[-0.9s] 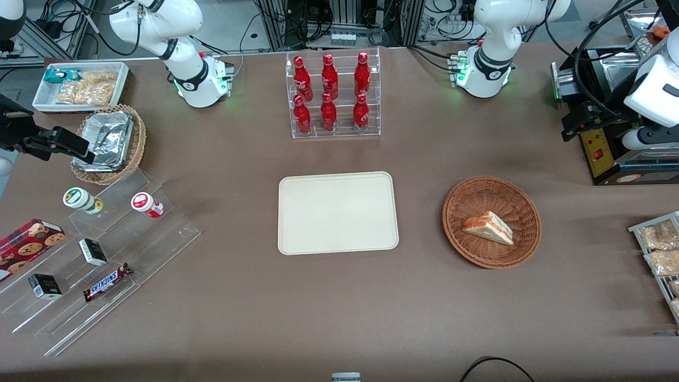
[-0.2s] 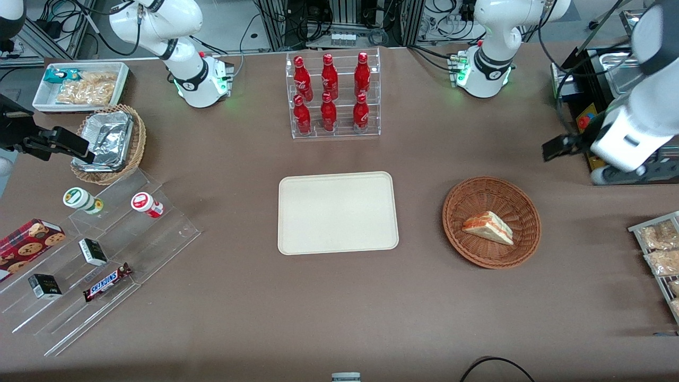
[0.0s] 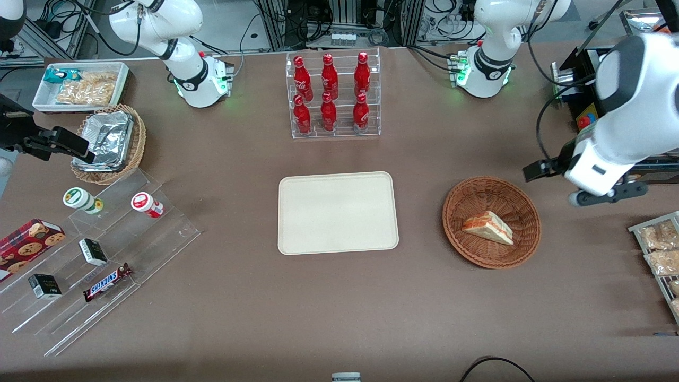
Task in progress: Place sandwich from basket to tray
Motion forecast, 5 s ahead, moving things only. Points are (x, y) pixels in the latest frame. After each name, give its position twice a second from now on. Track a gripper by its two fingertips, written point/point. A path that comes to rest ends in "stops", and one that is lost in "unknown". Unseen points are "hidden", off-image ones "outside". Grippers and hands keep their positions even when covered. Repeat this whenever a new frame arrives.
triangular sandwich: (488, 227) (488, 227) (488, 227) (488, 227) (488, 227) (473, 224) (433, 217) (394, 210) (367, 205) (348, 203) (337, 200)
gripper: (528, 178)/(564, 171) (509, 205)/(533, 185) (495, 225)/(506, 200) (488, 227)/(498, 201) (483, 234)/(491, 209) (486, 231)/(488, 222) (477, 205)/(480, 201) (391, 192)/(395, 190) (354, 187)/(358, 186) (339, 191)/(343, 191) (335, 187)/(342, 187)

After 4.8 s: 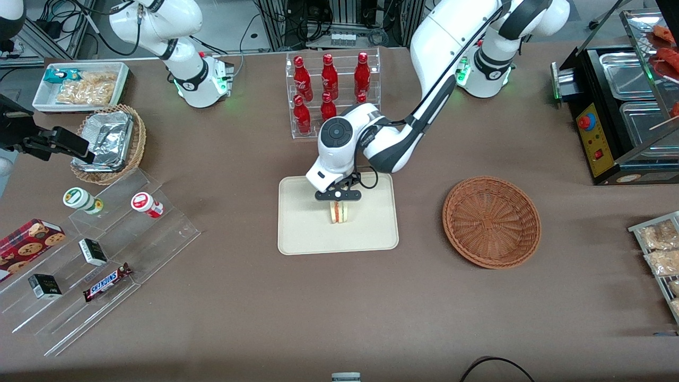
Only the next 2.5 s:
gripper: (336, 188)/(341, 188) (333, 186)/(352, 186) (361, 186)/(393, 179) (437, 185)/(471, 170) (504, 163)/(542, 150) (542, 144)/(583, 136)

